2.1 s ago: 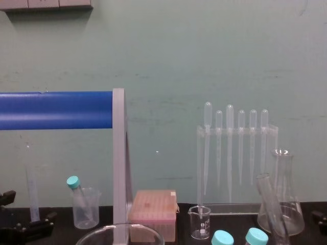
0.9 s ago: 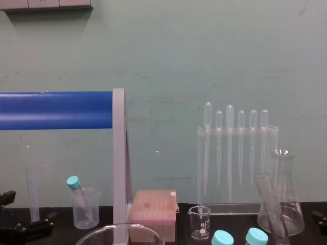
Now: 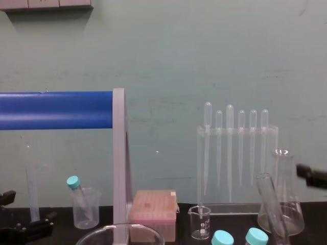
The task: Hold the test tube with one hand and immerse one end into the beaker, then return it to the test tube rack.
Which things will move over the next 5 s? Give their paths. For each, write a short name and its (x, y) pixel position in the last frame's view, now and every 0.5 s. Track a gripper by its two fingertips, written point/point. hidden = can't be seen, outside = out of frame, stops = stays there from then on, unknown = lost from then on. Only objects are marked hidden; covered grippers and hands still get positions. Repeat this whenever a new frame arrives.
glass test tube: (280, 239) (280, 239) (280, 239) (280, 239) (280, 239) (280, 239) (280, 239) (281, 238) (283, 236) (280, 219) (273, 180)
right gripper: (298, 170)/(326, 158) (278, 133)/(304, 118) (255, 161)/(274, 140) (251, 179)/(270, 156) (247, 196)/(266, 173) (246, 202)/(265, 180) (247, 199)/(264, 181) (251, 195)/(262, 184) (254, 191)/(261, 182) (255, 172)/(262, 164) (253, 130)/(261, 125)

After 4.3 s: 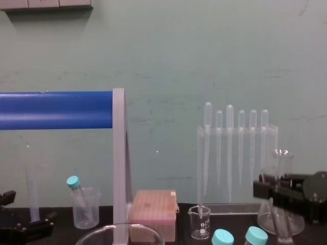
glass test tube: (283, 234) (276, 196) (269, 158) (262, 146) (260, 148) (260, 148) (258, 147) (235, 134) (191, 125) (151, 144) (117, 166)
right gripper: (255, 188)/(262, 180) (254, 147)/(261, 141) (252, 105)/(260, 101) (248, 93)/(257, 90) (246, 95)/(254, 93) (246, 95)/(254, 92) (244, 93)/(252, 90) (223, 78)/(232, 75) (179, 64)/(189, 62) (134, 79)/(143, 76) (94, 101)/(103, 97)

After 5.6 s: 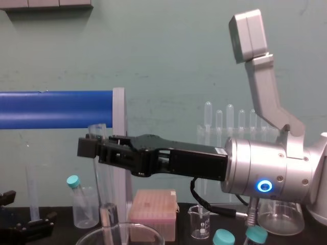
glass test tube: (108, 204) (109, 219) (110, 222) stops
right gripper: (80, 148)/(88, 141) (79, 163)/(87, 156) (80, 167)/(88, 160) stops

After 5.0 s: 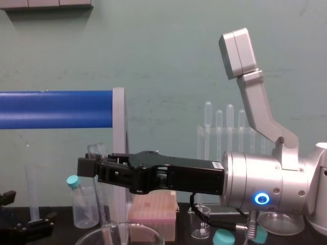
glass test tube: (110, 222) (110, 222) (110, 222) (110, 222) (110, 222) (110, 222) (110, 222) (110, 193) (129, 132) (178, 90) (221, 97)
right gripper: (80, 167)/(88, 160) (80, 167)/(88, 160) (80, 167)/(88, 160) (80, 167)/(88, 160) (80, 167)/(88, 160) (80, 167)/(88, 160) (80, 167)/(88, 160) (83, 135)/(92, 129) (107, 68)/(116, 65) (162, 30)/(172, 29) (206, 41)/(215, 40)

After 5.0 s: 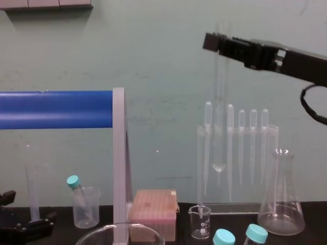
glass test tube: (221, 97) (275, 118) (310, 165) (299, 178) (289, 193) (287, 214) (286, 234) (286, 235) (288, 237) stops
right gripper: (206, 41)/(215, 40) (256, 58)/(266, 56) (287, 104)/(296, 100) (275, 119)/(284, 116) (266, 136)/(274, 133) (263, 160)/(271, 155) (260, 183)/(268, 178) (259, 184)/(267, 179) (254, 186)/(270, 177) (262, 140)/(285, 131) (274, 125)/(302, 117)

